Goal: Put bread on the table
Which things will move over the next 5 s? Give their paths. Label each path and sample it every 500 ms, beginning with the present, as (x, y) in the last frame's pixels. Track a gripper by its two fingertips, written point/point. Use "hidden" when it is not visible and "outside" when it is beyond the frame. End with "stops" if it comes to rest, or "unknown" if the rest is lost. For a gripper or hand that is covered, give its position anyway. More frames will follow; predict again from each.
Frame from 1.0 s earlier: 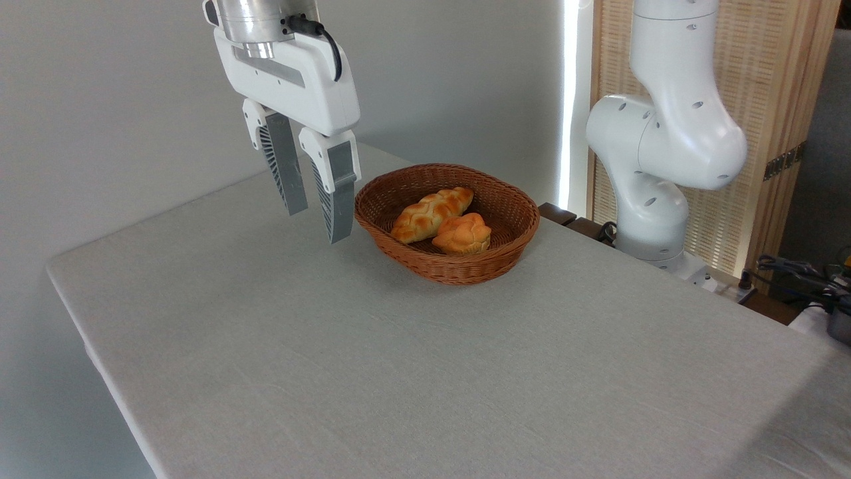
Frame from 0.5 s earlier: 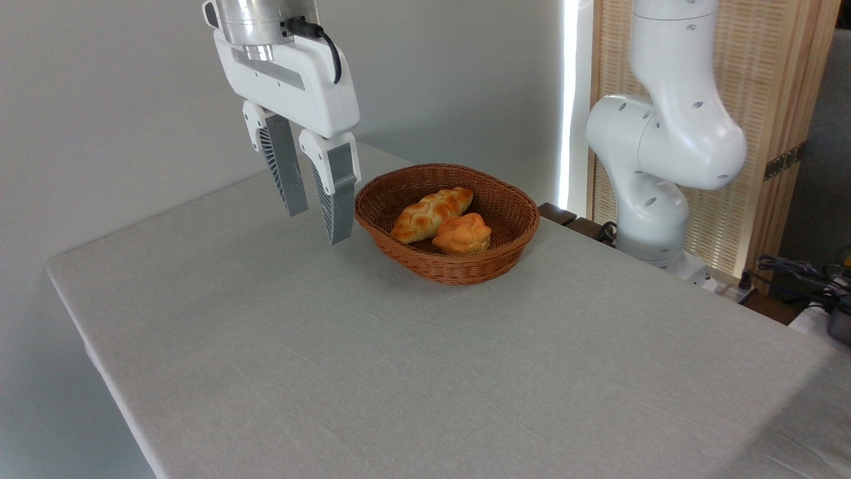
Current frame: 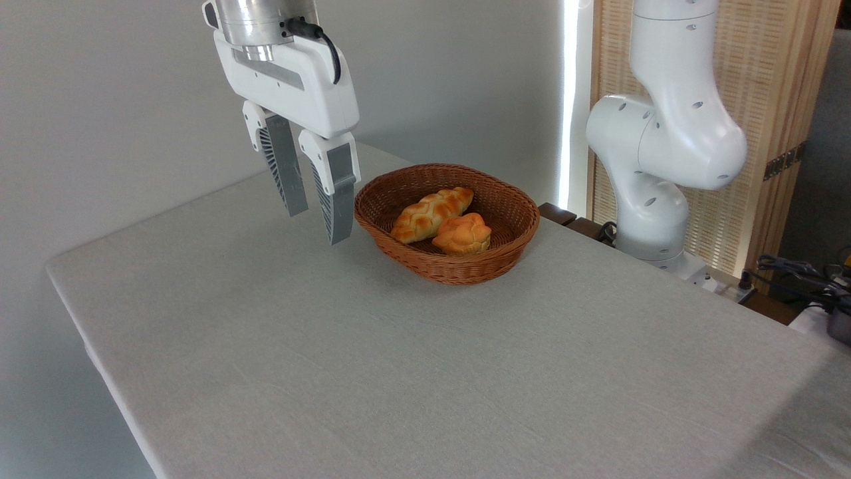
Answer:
long braided bread: (431, 214) (431, 214) (431, 214) (431, 214) (431, 214) (431, 216) (431, 216) (431, 217) (428, 209) (405, 181) (357, 192)
robot gripper: (299, 213)/(340, 241) (304, 214)/(346, 245) (340, 197)/(380, 225) (397, 164)/(427, 189) (420, 183)/(452, 205) (421, 199)/(451, 220) (421, 201)/(449, 222) (420, 203)/(448, 223) (423, 199)/(440, 212) (403, 167)/(419, 179) (357, 177)/(375, 190)

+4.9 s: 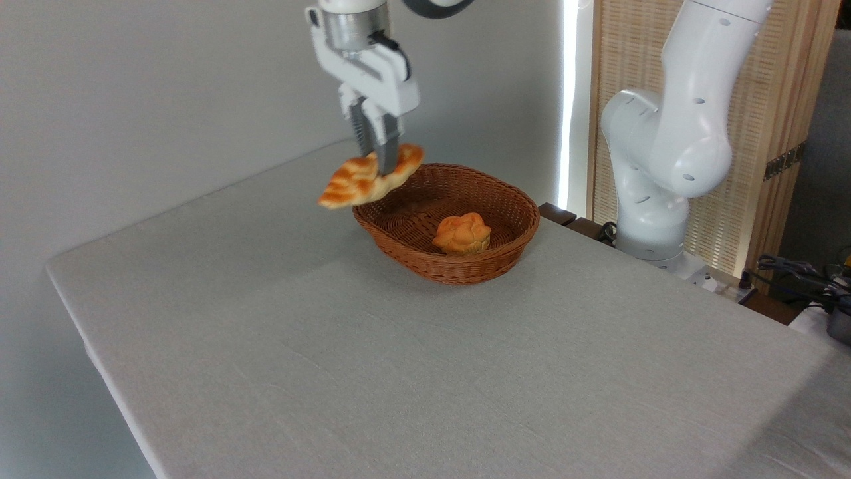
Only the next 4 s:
long braided bread: (371, 177) (303, 253) (273, 291) (271, 299) stops
robot gripper: (370, 162)/(388, 174) (304, 237)/(322, 252) (276, 275)/(293, 293) (276, 260)/(301, 282) (281, 225)/(316, 252) (285, 204)/(328, 235) (289, 205)/(333, 237) (294, 207)/(337, 238) (296, 208)/(340, 239)

